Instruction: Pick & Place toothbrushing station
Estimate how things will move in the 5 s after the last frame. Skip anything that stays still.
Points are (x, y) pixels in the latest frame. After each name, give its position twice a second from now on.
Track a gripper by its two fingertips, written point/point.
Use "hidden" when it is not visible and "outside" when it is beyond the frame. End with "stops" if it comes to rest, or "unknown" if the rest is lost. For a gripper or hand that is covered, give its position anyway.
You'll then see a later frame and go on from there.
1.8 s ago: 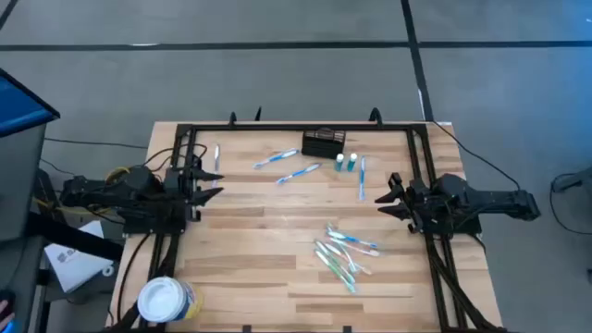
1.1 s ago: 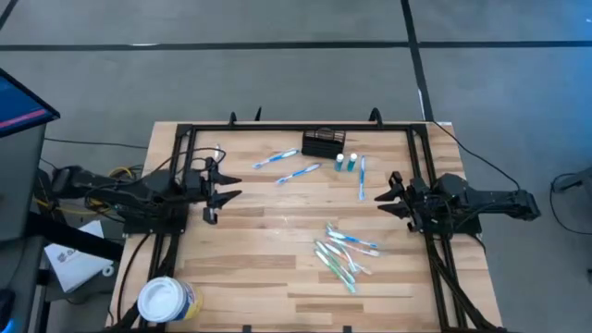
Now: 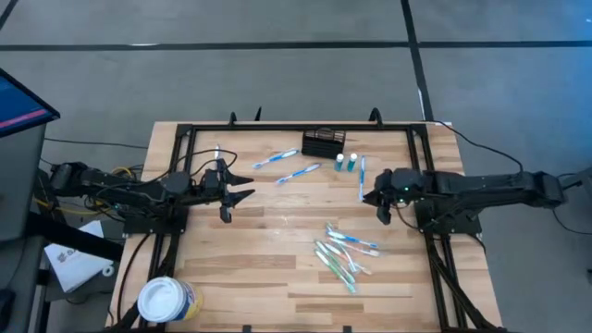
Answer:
blue and white wrapped toothbrush: (353, 240) (353, 240) (353, 240) (353, 240) (353, 240) (353, 239) (352, 237) (349, 224) (339, 205) (331, 193) (328, 187)
robot's left gripper: (254, 181)/(255, 190) (254, 181)/(255, 190) (255, 183)/(255, 192) (255, 183)/(255, 192) (255, 183)/(255, 192) (255, 183)/(255, 192) (255, 183)/(255, 192) (255, 183)/(255, 192) (255, 178)/(256, 186) (278, 174)/(279, 180) (304, 179)/(304, 184)
robot's right gripper: (362, 201)/(363, 199) (363, 224)/(363, 221) (367, 238)/(368, 235) (368, 241)/(369, 238) (366, 242)/(367, 236) (367, 244)/(367, 236) (363, 240)/(363, 239) (360, 222)/(360, 222) (354, 200)/(354, 200) (347, 186)/(347, 186) (344, 178)/(344, 178)

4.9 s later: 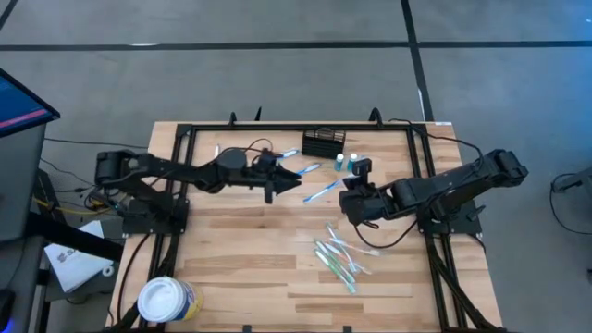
blue and white wrapped toothbrush: (328, 188) (325, 186) (321, 185) (317, 186) (316, 186) (316, 185) (316, 180) (317, 175) (317, 169) (317, 164) (316, 161)
robot's left gripper: (302, 178)/(302, 183) (311, 185)/(311, 189) (310, 191)/(309, 194) (308, 197)/(308, 199) (306, 200)/(307, 202) (306, 201)/(306, 202) (307, 199)/(307, 199) (308, 191)/(308, 191) (310, 183)/(310, 183) (312, 177)/(312, 178) (312, 176)/(312, 177)
robot's right gripper: (344, 179)/(344, 179) (341, 175)/(341, 175) (336, 174)/(336, 174) (327, 176)/(327, 176) (325, 176)/(325, 176) (325, 174)/(325, 174) (325, 178)/(325, 177) (331, 189)/(332, 179) (334, 188)/(337, 178) (335, 177)/(337, 169) (334, 167)/(334, 160)

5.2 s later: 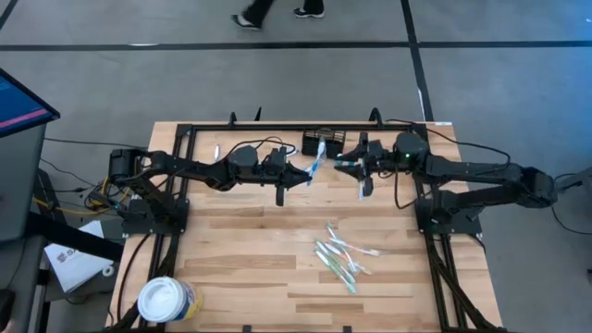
blue and white wrapped toothbrush: (316, 161) (316, 161) (316, 160) (316, 160) (315, 159) (315, 158) (315, 158) (316, 158) (319, 151) (323, 141) (327, 130)
robot's left gripper: (312, 176)/(312, 176) (312, 176)/(312, 176) (312, 176)/(312, 176) (312, 175)/(312, 176) (312, 174)/(312, 175) (312, 173)/(312, 174) (311, 172)/(312, 174) (311, 169)/(312, 173) (308, 164)/(309, 173) (293, 165)/(294, 175) (293, 165)/(294, 174)
robot's right gripper: (334, 169)/(333, 162) (328, 172)/(326, 165) (321, 167)/(320, 159) (317, 161)/(316, 153) (317, 159)/(316, 152) (316, 156)/(316, 155) (316, 156)/(316, 156) (316, 158)/(316, 158) (316, 156)/(316, 156) (320, 144)/(320, 144) (328, 125)/(328, 125)

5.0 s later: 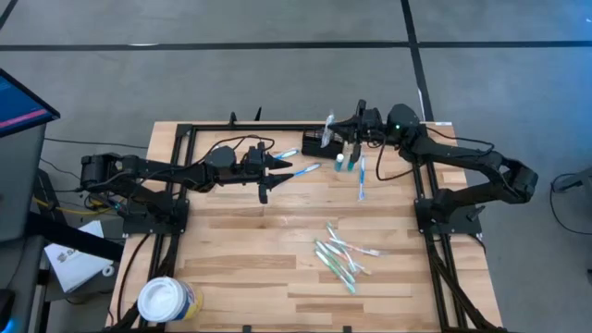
blue and white wrapped toothbrush: (327, 130) (336, 121) (343, 114) (343, 114) (342, 120) (340, 125) (338, 127) stops
robot's right gripper: (328, 125)/(328, 125) (336, 116)/(336, 116) (342, 109)/(342, 109) (342, 109)/(342, 109) (344, 114)/(344, 114) (340, 120)/(340, 120) (338, 123)/(338, 123) (338, 124)/(338, 124) (339, 123)/(341, 119) stops

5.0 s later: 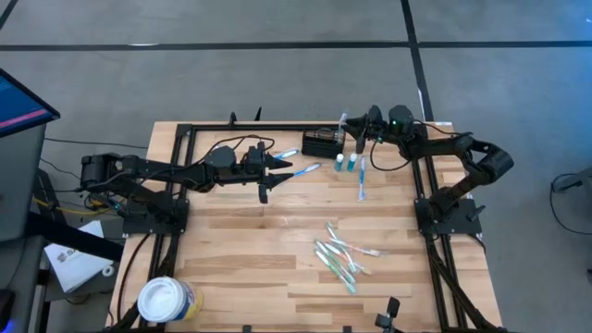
robot's right gripper: (342, 125)/(344, 121) (343, 129)/(346, 122) (347, 136)/(350, 129) (354, 148)/(356, 142) (352, 157)/(354, 151) (353, 160)/(354, 153) (354, 163)/(356, 157) (355, 160)/(357, 154) (355, 160)/(357, 152) (359, 157)/(363, 152) (357, 158)/(362, 153)

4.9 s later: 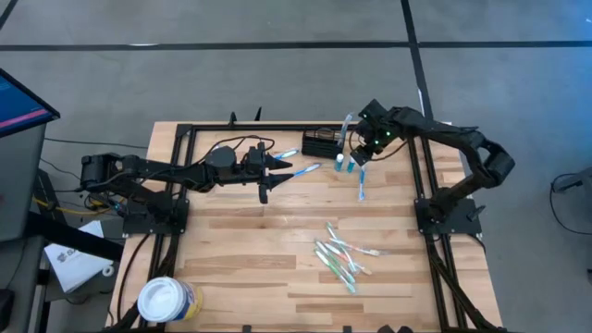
robot's right gripper: (357, 158)/(363, 154) (355, 158)/(361, 154) (352, 157)/(360, 153) (352, 158)/(361, 155) (352, 159)/(360, 156) (349, 163)/(358, 159) stops

